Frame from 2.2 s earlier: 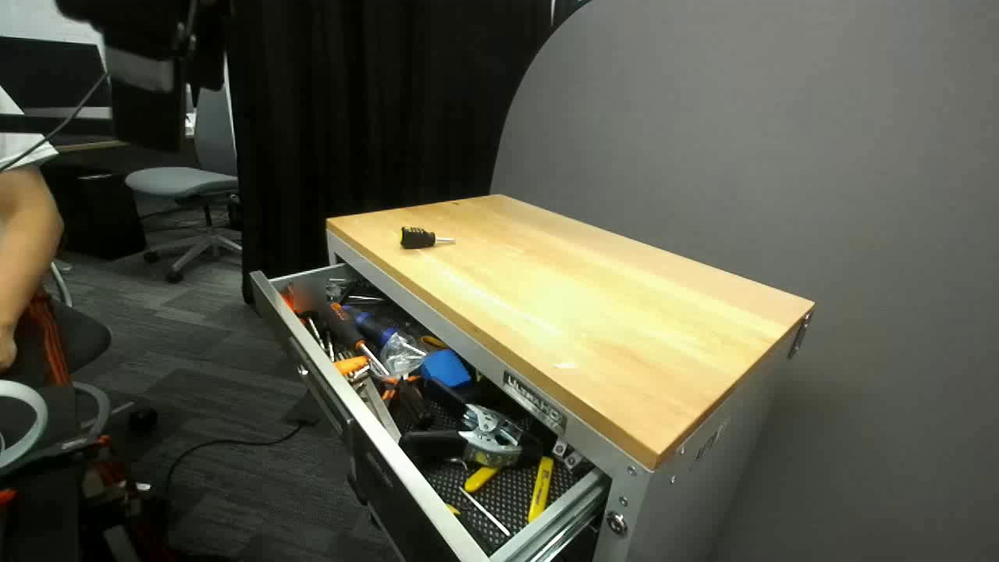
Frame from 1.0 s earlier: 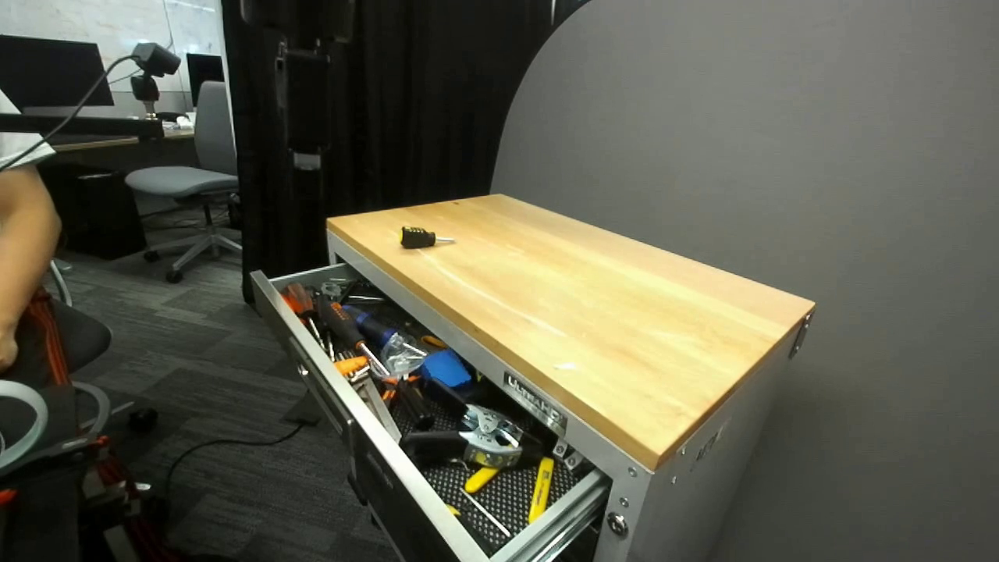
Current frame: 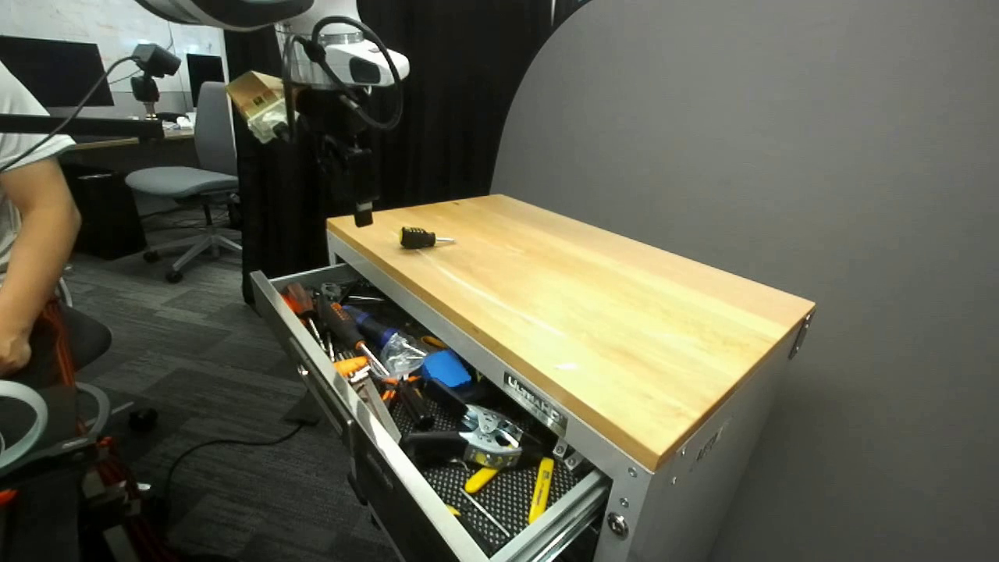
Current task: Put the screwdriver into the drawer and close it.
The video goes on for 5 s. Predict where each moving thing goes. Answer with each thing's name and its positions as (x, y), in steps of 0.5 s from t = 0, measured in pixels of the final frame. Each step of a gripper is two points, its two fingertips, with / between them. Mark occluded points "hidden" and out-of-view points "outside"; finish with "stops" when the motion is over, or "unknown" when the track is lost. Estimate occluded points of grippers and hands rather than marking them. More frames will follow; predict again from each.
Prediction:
stubby black and yellow screwdriver: (421, 239) (421, 239) (421, 239) (422, 239) (426, 236) (430, 234) (417, 233) (417, 234) (423, 237) (413, 247) (384, 256)
gripper: (365, 225)/(342, 201) (370, 229)/(346, 202) (386, 261)/(359, 232) (394, 254)/(360, 232) (400, 241)/(363, 225) (420, 233)/(387, 222) (434, 230)/(406, 222) (437, 239)/(415, 234) (435, 241)/(424, 240) (424, 254)/(415, 253) (386, 262)/(377, 256)

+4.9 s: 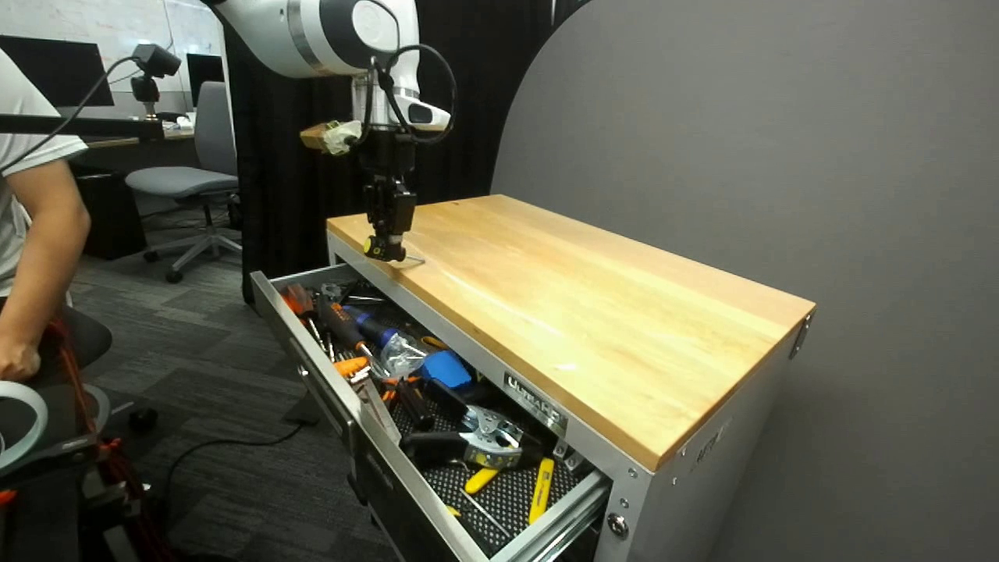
stubby black and yellow screwdriver: (389, 251) (369, 269) (353, 291) (342, 311) (327, 308) (324, 301) (322, 292) (319, 277) (329, 288) (345, 292) hidden
gripper: (395, 260)/(386, 255) (373, 272)/(366, 263) (360, 310)/(354, 299) (350, 328)/(346, 317) (328, 320)/(322, 308) (327, 314)/(320, 303) (323, 299)/(314, 288) (324, 285)/(315, 275) (336, 285)/(315, 262) (372, 300)/(351, 274) (369, 345)/(360, 317)

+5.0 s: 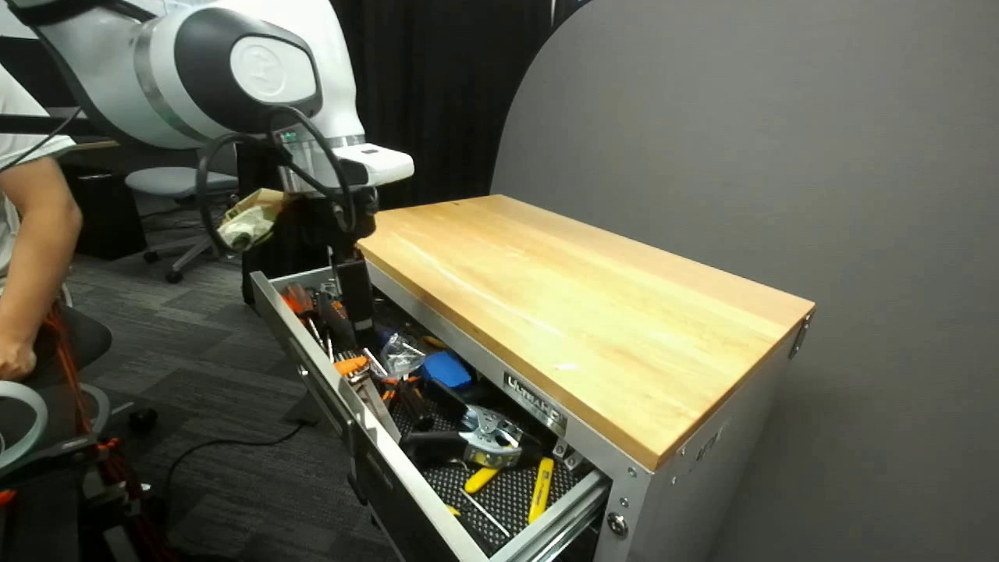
metal tool drawer with black front: (421, 403) (421, 403) (421, 403) (421, 403) (421, 403) (422, 403) (431, 399) (441, 396) (450, 393) (460, 388) (467, 387)
gripper: (369, 345)/(360, 317) (280, 416)/(289, 383) (279, 410)/(278, 399) (317, 389)/(317, 388) (312, 420)/(312, 419) (319, 414)/(318, 414) (327, 405)/(327, 404) (345, 387)/(345, 387) (363, 376)/(363, 375) (393, 355)/(392, 355) (406, 338)/(405, 338)

